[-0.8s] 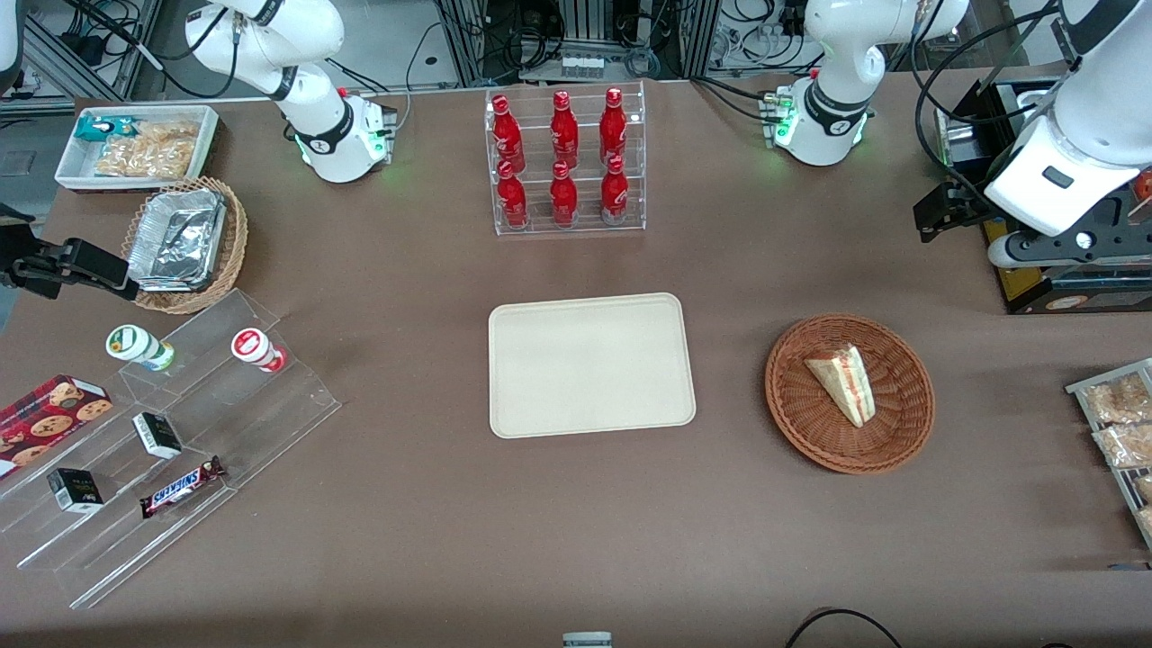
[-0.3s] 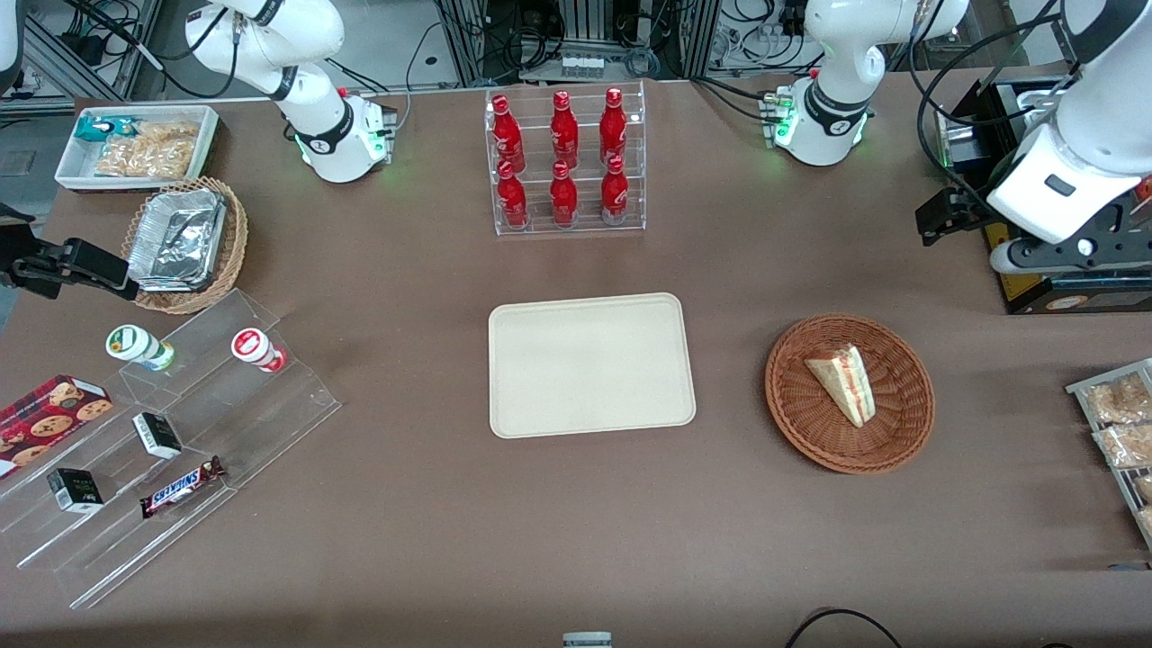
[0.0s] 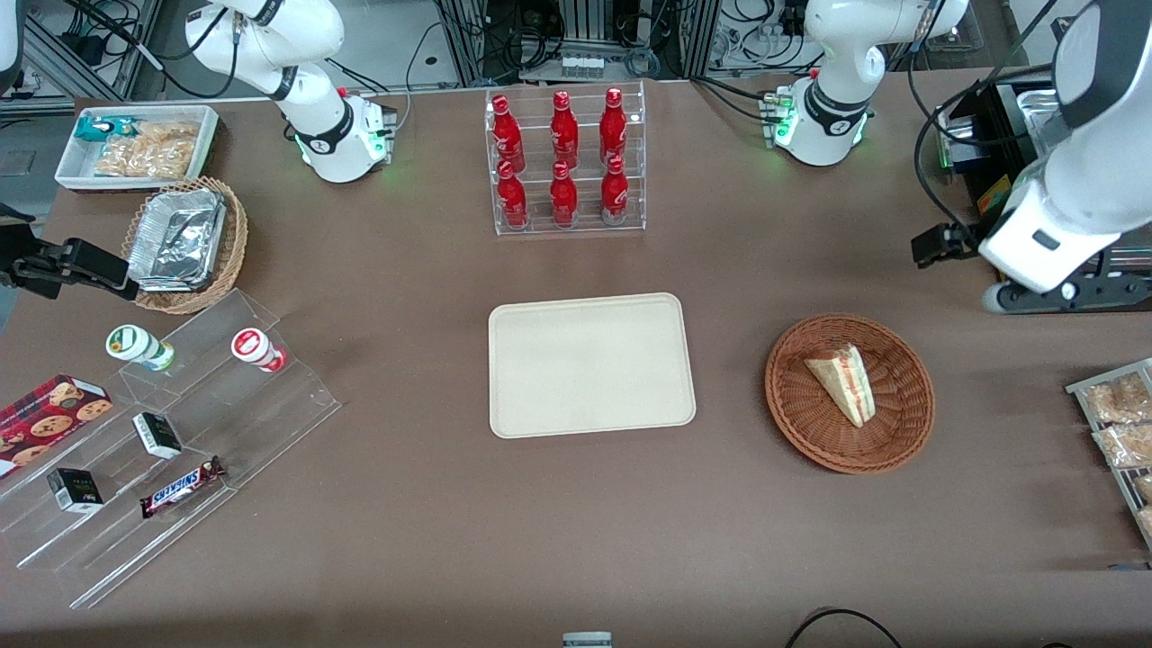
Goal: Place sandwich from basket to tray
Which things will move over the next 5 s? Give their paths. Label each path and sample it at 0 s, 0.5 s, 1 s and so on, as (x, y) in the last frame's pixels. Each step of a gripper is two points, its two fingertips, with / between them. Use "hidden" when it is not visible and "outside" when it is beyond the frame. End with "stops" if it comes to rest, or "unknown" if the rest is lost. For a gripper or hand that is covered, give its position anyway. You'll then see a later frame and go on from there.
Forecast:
wrapped triangular sandwich: (842, 382) (842, 382) (842, 382) (843, 382) (845, 385) (851, 399) (786, 405) (685, 400) (629, 405) (601, 389) (598, 384)
gripper: (923, 262)/(997, 255) (900, 326)/(962, 313) (848, 365)/(889, 335) (832, 371)/(865, 337) (827, 366)/(853, 340) (845, 374)/(853, 367) (784, 372)/(790, 369) (673, 354)/(679, 353) (623, 373)/(628, 371) (596, 359)/(601, 357) (587, 360)/(607, 350)

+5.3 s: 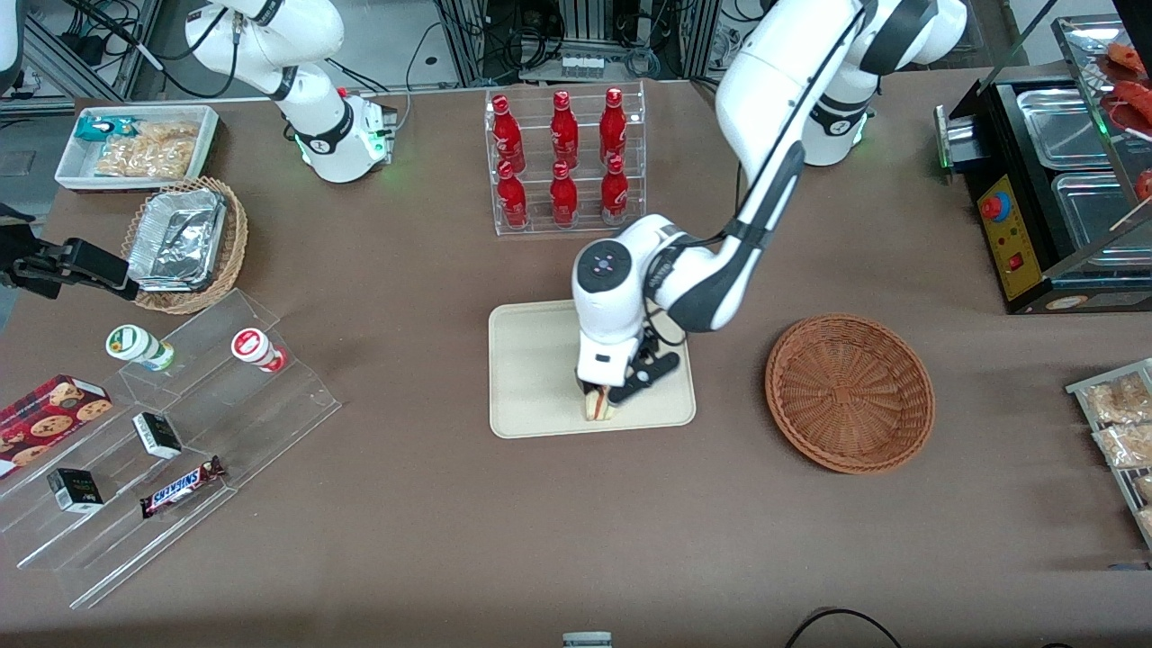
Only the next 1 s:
gripper: (603, 393)/(641, 369) (686, 407)/(734, 378) (837, 385)/(898, 367)

